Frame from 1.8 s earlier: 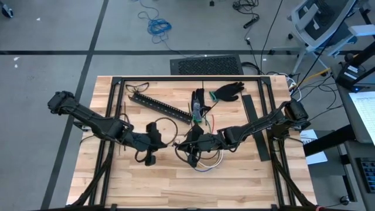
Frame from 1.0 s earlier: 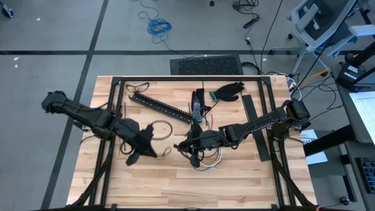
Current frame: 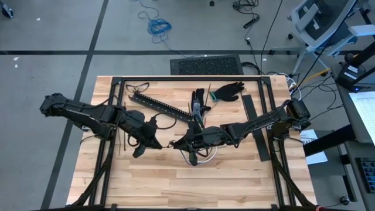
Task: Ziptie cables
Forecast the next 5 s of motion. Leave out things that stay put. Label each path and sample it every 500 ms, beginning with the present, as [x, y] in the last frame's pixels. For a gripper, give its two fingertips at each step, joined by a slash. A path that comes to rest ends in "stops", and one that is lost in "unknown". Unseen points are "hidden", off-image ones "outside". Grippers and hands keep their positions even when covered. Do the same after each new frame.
bundle of colored wires: [197, 144] [197, 143] [197, 142] [197, 142] [197, 141] [197, 141] [197, 140] [197, 140] [197, 140] [194, 138] [192, 138]
black zip tie: [168, 146] [167, 149] [167, 149] [168, 147] [168, 145] [168, 144] [168, 144] [168, 144] [168, 143] [163, 137] [162, 136]
robot's left gripper: [161, 148]/[161, 148] [166, 149]/[166, 149] [169, 147]/[169, 148] [167, 142]/[166, 148] [169, 137]/[169, 142] [171, 136]/[170, 142] [173, 137]/[172, 142] [173, 137]/[172, 141] [173, 138]/[173, 139] [164, 135]/[164, 136] [164, 133]/[164, 134]
robot's right gripper: [174, 145]/[174, 144] [173, 144]/[173, 143] [173, 143]/[173, 142] [173, 143]/[173, 142] [173, 142]/[173, 141] [173, 141]/[173, 140] [173, 141]/[173, 139] [173, 141]/[173, 139] [173, 141]/[173, 139] [176, 136]/[178, 130] [172, 134]/[173, 130]

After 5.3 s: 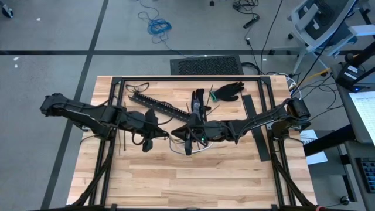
bundle of colored wires: [192, 139] [193, 139] [193, 139] [189, 135] [185, 131] [186, 132] [181, 135] [177, 140] [175, 148] [173, 153] [173, 153]
black zip tie: [163, 138] [166, 138] [167, 139] [167, 130] [167, 124] [166, 131] [170, 132] [171, 147] [172, 170] [173, 183] [174, 181]
robot's left gripper: [166, 134]/[166, 134] [170, 133]/[170, 134] [172, 133]/[172, 134] [168, 127]/[168, 128] [167, 118]/[167, 118] [167, 118]/[167, 118] [169, 118]/[169, 118] [174, 119]/[174, 119] [155, 153]/[155, 153] [164, 175]/[167, 176] [153, 181]/[159, 182]
robot's right gripper: [172, 131]/[172, 131] [172, 130]/[172, 130] [173, 132]/[173, 132] [175, 132]/[175, 132] [172, 130]/[172, 130] [170, 127]/[173, 121] [170, 125]/[174, 117] [171, 123]/[173, 119] [197, 126]/[200, 119] [218, 129]/[220, 121] [217, 132]/[219, 123]

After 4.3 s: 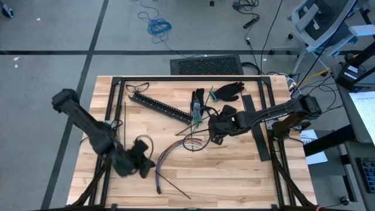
bundle of colored wires: [173, 153] [173, 153] [173, 153] [173, 153] [171, 152] [171, 152] [171, 152] [171, 152] [173, 147] [180, 140] [191, 133]
black zip tie: [172, 184] [174, 182] [175, 179] [176, 177] [170, 177] [170, 177] [170, 177] [171, 177] [171, 172] [175, 162] [184, 152]
robot's left gripper: [155, 164]/[157, 166] [166, 184]/[170, 185] [154, 182]/[160, 182] [155, 181]/[161, 181] [147, 175]/[153, 176] [143, 174]/[149, 175] [145, 175]/[151, 176] [147, 175]/[151, 176] [155, 176]/[155, 176] [152, 148]/[152, 148] [169, 128]/[169, 128]
robot's right gripper: [214, 127]/[217, 119] [220, 130]/[222, 122] [215, 132]/[217, 124] [217, 134]/[218, 126] [217, 135]/[218, 126] [216, 135]/[217, 127] [216, 135]/[217, 127] [216, 136]/[217, 128] [207, 137]/[208, 128] [198, 125]/[199, 117] [190, 131]/[191, 123]

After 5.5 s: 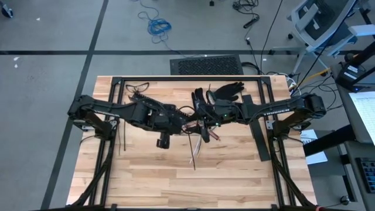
bundle of colored wires: [199, 132] [201, 133] [202, 134] [202, 133] [201, 131] [196, 129] [189, 126] [182, 122] [180, 121] [187, 124] [193, 125]
black zip tie: [192, 150] [198, 152] [202, 138] [207, 134] [207, 134] [197, 138] [190, 138] [188, 131] [188, 136] [191, 146] [199, 147]
robot's left gripper: [177, 127]/[177, 127] [183, 129]/[183, 129] [185, 130]/[185, 130] [186, 129]/[186, 129] [185, 130]/[185, 130] [180, 125]/[180, 125] [183, 124]/[183, 124] [167, 110]/[167, 110] [167, 126]/[167, 126] [175, 124]/[175, 124] [182, 122]/[182, 122]
robot's right gripper: [186, 128]/[186, 120] [187, 130]/[187, 122] [189, 130]/[189, 123] [189, 125]/[189, 119] [189, 123]/[190, 113] [189, 131]/[190, 121] [188, 129]/[189, 120] [193, 116]/[194, 106] [197, 123]/[197, 113] [195, 126]/[195, 117] [191, 130]/[190, 121]

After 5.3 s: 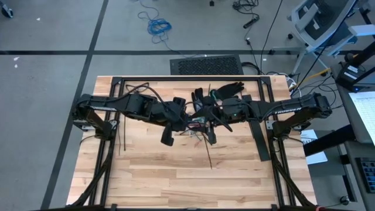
bundle of colored wires: [196, 126] [198, 128] [197, 128] [195, 128] [197, 127] [198, 126] [198, 122] [200, 118] stops
black zip tie: [207, 149] [211, 144] [206, 142] [200, 139] [202, 140] [204, 136] [205, 129] [208, 125] [211, 128] [213, 131] [214, 134]
robot's left gripper: [188, 124]/[188, 124] [193, 123]/[192, 123] [191, 122]/[191, 122] [186, 120]/[185, 120] [183, 121]/[183, 121] [187, 117]/[187, 117] [187, 108]/[187, 108] [192, 107]/[192, 107] [192, 107]/[192, 107] [193, 107]/[193, 107] [194, 104]/[194, 105]
robot's right gripper: [190, 127]/[190, 118] [191, 129]/[191, 119] [192, 128]/[193, 118] [190, 125]/[190, 115] [190, 121]/[190, 112] [191, 117]/[192, 112] [191, 118]/[192, 109] [193, 112]/[195, 103] [194, 107]/[195, 103] stops

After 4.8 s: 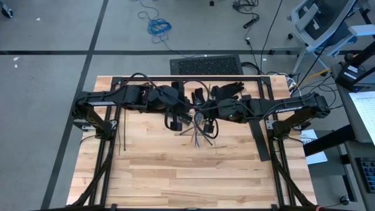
bundle of colored wires: [199, 118] [200, 119] [201, 118] [189, 118] [198, 131] [235, 142] [247, 145] [203, 153] [202, 157] stops
black zip tie: [213, 134] [215, 135] [207, 126] [205, 139] [206, 145] [238, 167] [245, 171] [191, 160] [178, 166] [183, 163] [183, 161]
robot's left gripper: [194, 106]/[194, 106] [194, 103]/[194, 103] [192, 102]/[192, 102] [179, 105]/[179, 106] [178, 138]/[178, 138] [229, 129]/[229, 129] [202, 137]/[202, 137] [164, 151]/[164, 151] [166, 153]/[166, 153] [169, 149]/[168, 155] [176, 139]/[176, 146]
robot's right gripper: [196, 108]/[196, 105] [196, 108]/[196, 105] [192, 108]/[194, 102] [194, 116]/[196, 105] [226, 109]/[230, 100] [257, 91]/[264, 83] [255, 92]/[261, 84] [236, 97]/[242, 90] [237, 99]/[243, 92] [240, 100]/[245, 92] [243, 100]/[248, 92]

